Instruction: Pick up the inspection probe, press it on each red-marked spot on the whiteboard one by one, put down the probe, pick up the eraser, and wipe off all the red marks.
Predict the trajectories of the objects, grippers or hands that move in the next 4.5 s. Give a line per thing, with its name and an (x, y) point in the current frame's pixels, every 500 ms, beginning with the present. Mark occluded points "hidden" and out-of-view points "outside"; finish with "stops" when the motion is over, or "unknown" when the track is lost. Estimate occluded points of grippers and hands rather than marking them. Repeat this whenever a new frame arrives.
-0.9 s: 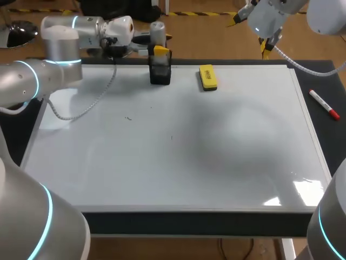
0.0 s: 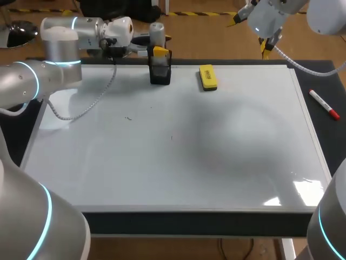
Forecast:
robot's left gripper: (166, 43) (167, 45) (167, 45) (168, 44) (168, 44) (166, 42) (159, 39) (148, 45) (144, 54) (143, 66)

